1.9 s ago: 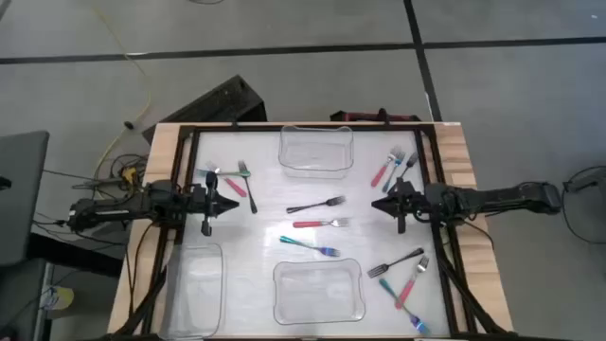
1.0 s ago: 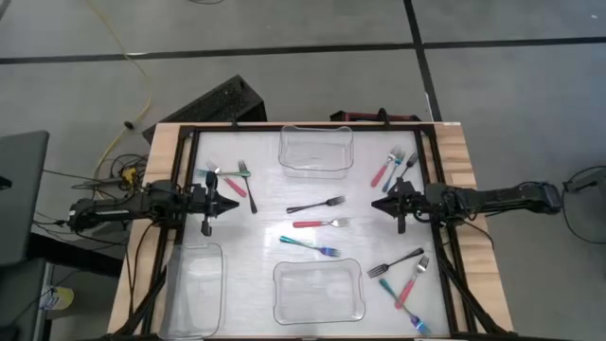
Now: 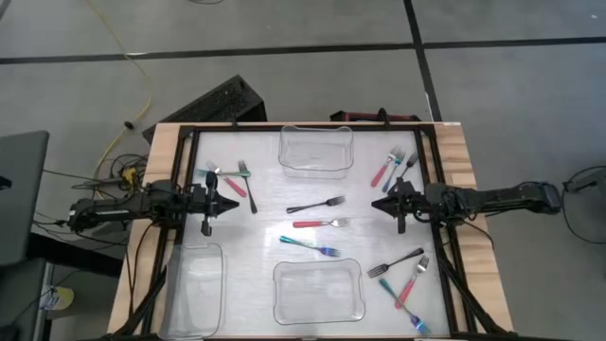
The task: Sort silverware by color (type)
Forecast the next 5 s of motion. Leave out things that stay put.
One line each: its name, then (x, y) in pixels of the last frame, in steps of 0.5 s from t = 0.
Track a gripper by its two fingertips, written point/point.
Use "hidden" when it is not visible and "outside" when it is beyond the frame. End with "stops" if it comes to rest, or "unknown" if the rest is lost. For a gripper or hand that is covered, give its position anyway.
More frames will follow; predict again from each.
robot's left gripper: (240, 206)/(240, 206) (240, 206)/(240, 206) (240, 206)/(240, 206) (240, 191)/(240, 191) (244, 193)/(244, 193) (256, 179)/(256, 179) (263, 180)/(263, 180) stops
robot's right gripper: (371, 205)/(372, 203) (371, 205)/(372, 203) (371, 205)/(372, 203) (371, 194)/(372, 193) (374, 169)/(374, 169) (392, 169)/(394, 169) (398, 168)/(400, 169) (393, 166)/(395, 166) (391, 167)/(400, 168) (394, 171)/(398, 172) (389, 163)/(390, 163)

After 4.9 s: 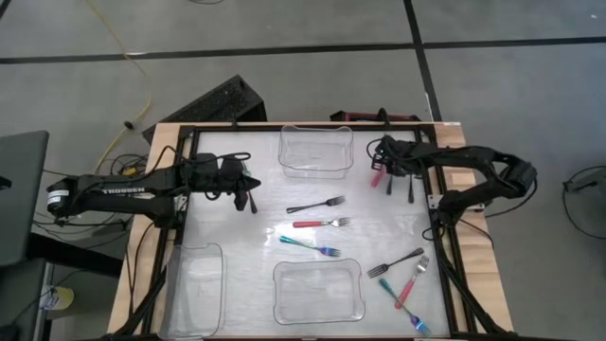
iridescent fork: (392, 170) (366, 136) (325, 139) (316, 152) (316, 162) stops
robot's left gripper: (261, 183)/(261, 183) (261, 184)/(261, 184) (261, 185)/(261, 185) (260, 185)/(260, 185) (259, 189)/(259, 189) (255, 189)/(255, 189) (244, 188)/(246, 189) (248, 188)/(256, 189) (247, 189)/(254, 190) (250, 190)/(250, 190) (257, 183)/(257, 183)
robot's right gripper: (390, 168)/(391, 169) (378, 134)/(378, 134) (313, 138)/(313, 137) (314, 155)/(314, 154) (315, 161)/(316, 154) (321, 152)/(325, 142) (330, 167)/(333, 157) (330, 167)/(333, 157) (336, 170)/(338, 159) (347, 177)/(347, 166) (344, 183)/(344, 172)

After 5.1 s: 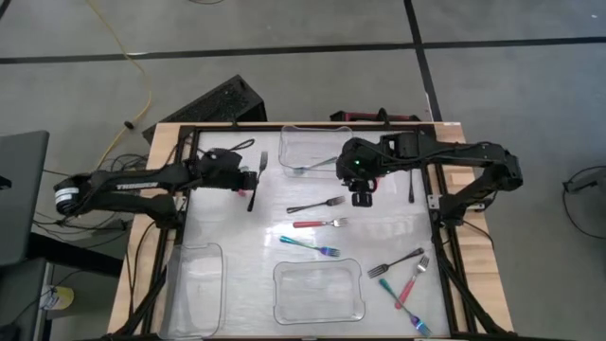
black fork: (258, 181) (261, 207) (268, 236) (293, 249) (323, 276) (325, 283) (321, 284) stops
robot's left gripper: (260, 182)/(260, 182) (262, 210)/(262, 210) (268, 242)/(268, 242) (292, 250)/(292, 250) (325, 279)/(325, 279) (318, 296)/(318, 296) (318, 291)/(317, 296) (320, 276)/(318, 281) (299, 253)/(297, 259) (290, 219)/(287, 226) (276, 211)/(274, 218)
robot's right gripper: (342, 185)/(341, 174) (322, 201)/(326, 191) (328, 237)/(330, 226) (367, 243)/(365, 230) (394, 236)/(390, 222) (395, 232)/(392, 218) (392, 231)/(390, 218) (395, 264)/(397, 252) (398, 293)/(403, 283) (392, 298)/(398, 290) (391, 303)/(397, 295)

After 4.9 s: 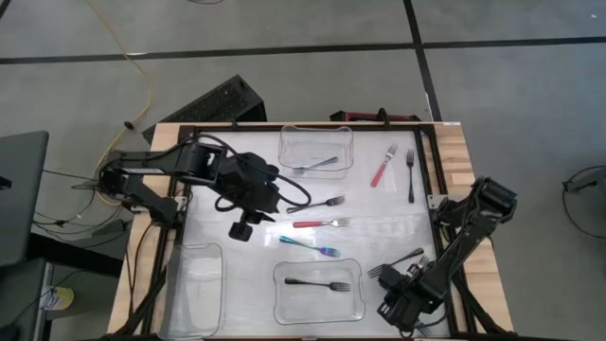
iridescent fork: (404, 307) (402, 304) (396, 293) (386, 254) (366, 184) (343, 155) (320, 147) (321, 165) (324, 170) (316, 161) (305, 163)
robot's left gripper: (278, 214)/(275, 220) (269, 211)/(267, 218) (262, 220)/(261, 226) (273, 238)/(271, 243) (288, 234)/(288, 239) (292, 216)/(294, 220) (296, 206)/(298, 210) (297, 202)/(295, 206) (307, 185)/(306, 191) (300, 183)/(302, 188) (294, 169)/(296, 175)
robot's right gripper: (391, 301)/(397, 293) (392, 298)/(395, 295) (387, 284)/(389, 283) (375, 244)/(376, 243) (353, 175)/(353, 174) (328, 142)/(328, 140) (306, 141)/(306, 139) (304, 165)/(304, 162) (329, 155)/(330, 153) (311, 147)/(311, 145) (306, 150)/(307, 149)

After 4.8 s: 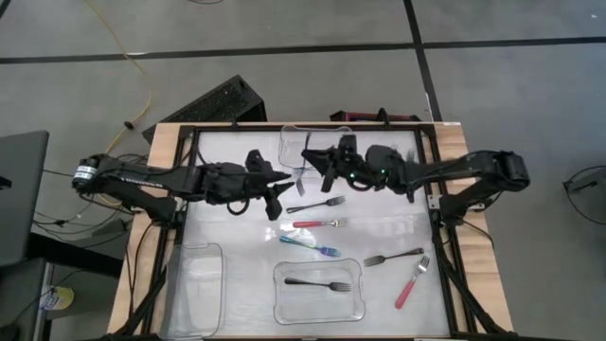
iridescent fork: (304, 165) (306, 160) (309, 156) (309, 157) (307, 160) (305, 166) (288, 178) (267, 200) (269, 207) (284, 202) (298, 197)
robot's left gripper: (292, 175)/(295, 181) (305, 164)/(308, 169) (308, 156)/(311, 161) (305, 150)/(308, 155) (308, 156)/(311, 162) (309, 161)/(309, 161) (292, 179)/(292, 179) (264, 210)/(264, 210) (268, 208)/(268, 208) (295, 200)/(295, 200) (303, 194)/(303, 194)
robot's right gripper: (303, 151)/(304, 150) (308, 148)/(309, 147) (308, 146)/(310, 145) (305, 148)/(305, 146) (305, 152)/(306, 151) (306, 157)/(307, 154) (303, 185)/(305, 172) (304, 189)/(303, 174) (309, 190)/(311, 175) (315, 202)/(314, 187) (318, 196)/(318, 189)

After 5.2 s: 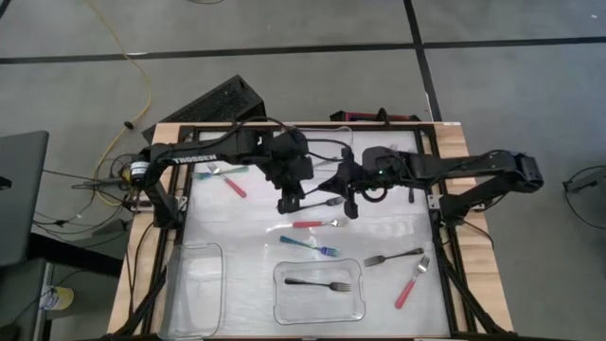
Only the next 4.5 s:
iridescent fork: (304, 195) (305, 184) (311, 143) (315, 135) (317, 155) (318, 164) stops
robot's left gripper: (304, 196)/(304, 196) (296, 197)/(296, 201) (255, 161)/(257, 170) (279, 175)/(280, 185) (288, 183)/(289, 191) (289, 182)/(290, 190) (293, 168)/(295, 175) (293, 180)/(295, 188) (271, 161)/(272, 169) (271, 149)/(273, 156)
robot's right gripper: (319, 189)/(319, 188) (319, 181)/(319, 180) (331, 122)/(331, 121) (322, 129)/(322, 129) (320, 150)/(323, 148) (334, 152)/(343, 147) (376, 175)/(385, 169) (402, 168)/(410, 166) (405, 176)/(414, 174) (405, 179)/(407, 178)

